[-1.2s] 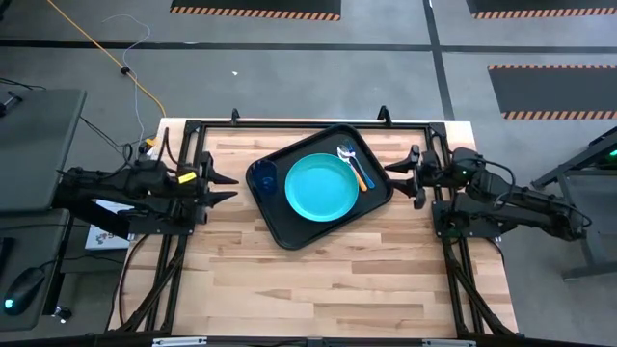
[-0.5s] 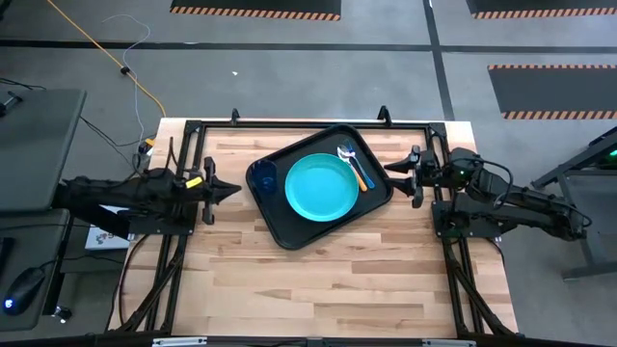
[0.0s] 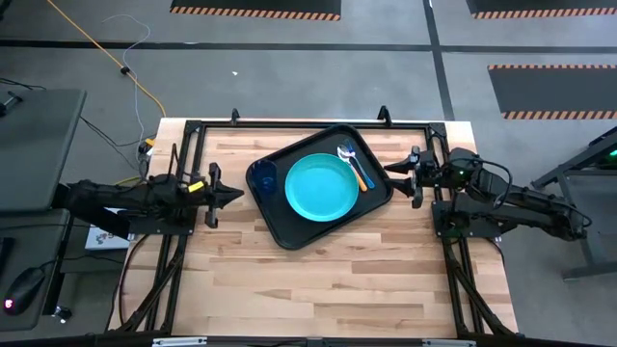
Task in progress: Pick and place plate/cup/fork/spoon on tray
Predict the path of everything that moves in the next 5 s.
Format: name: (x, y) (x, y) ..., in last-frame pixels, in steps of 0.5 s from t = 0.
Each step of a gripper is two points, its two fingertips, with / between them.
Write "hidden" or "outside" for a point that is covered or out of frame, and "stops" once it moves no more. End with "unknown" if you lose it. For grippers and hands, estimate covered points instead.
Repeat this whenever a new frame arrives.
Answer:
robot's right gripper: (384, 180)/(384, 168) (384, 180)/(384, 169) (384, 181)/(384, 172) (381, 188)/(381, 187) (385, 196)/(385, 196) (383, 207)/(383, 207) stops

